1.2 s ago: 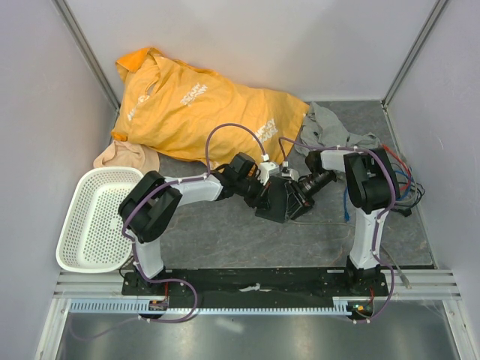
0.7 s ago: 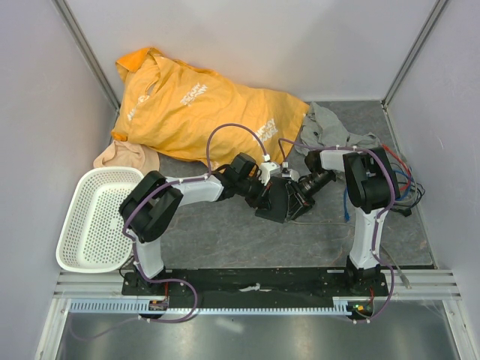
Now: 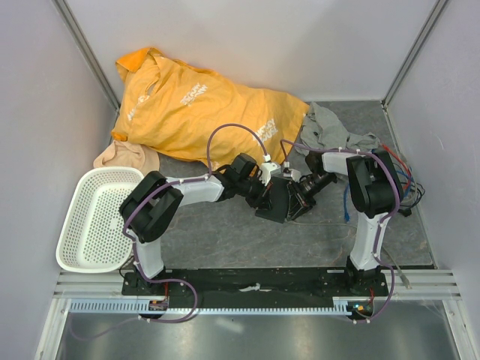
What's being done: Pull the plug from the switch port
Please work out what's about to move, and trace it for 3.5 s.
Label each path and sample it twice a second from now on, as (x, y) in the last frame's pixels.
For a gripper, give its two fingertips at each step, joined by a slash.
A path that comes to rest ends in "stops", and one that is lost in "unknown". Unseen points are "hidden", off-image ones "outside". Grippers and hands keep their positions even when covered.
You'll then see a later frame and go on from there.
grey network cable: (363, 235) (368, 235) (373, 235) (376, 236) (379, 237) (383, 224) (384, 193) (379, 191)
robot's right gripper: (289, 219)/(290, 219) (294, 221)/(294, 221) (303, 225)/(303, 225) (311, 222)/(316, 211) (313, 234)/(314, 218) (327, 208)/(327, 208) (375, 164)/(375, 164) (347, 154)/(369, 146)

